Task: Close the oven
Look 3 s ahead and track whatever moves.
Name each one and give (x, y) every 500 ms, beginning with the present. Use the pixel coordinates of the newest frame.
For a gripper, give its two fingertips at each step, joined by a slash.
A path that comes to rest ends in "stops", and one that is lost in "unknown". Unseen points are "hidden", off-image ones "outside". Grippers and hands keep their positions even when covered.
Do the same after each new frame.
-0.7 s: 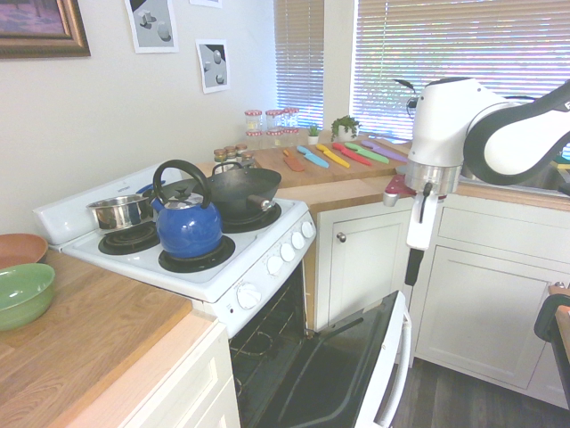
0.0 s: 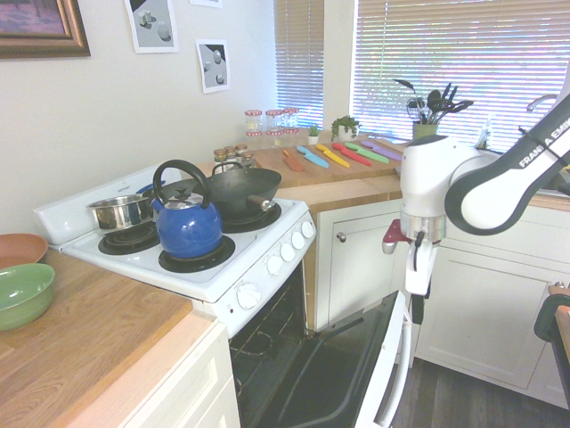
white oven door: (337, 375) (337, 375) (336, 375) (336, 375) (319, 372) (292, 366) (281, 354)
robot gripper: (417, 325)/(419, 321) (418, 368)/(420, 364) (414, 402)/(416, 398) (387, 403)/(389, 399) (357, 380)/(360, 375) (308, 361)/(311, 357) (305, 320)/(308, 317)

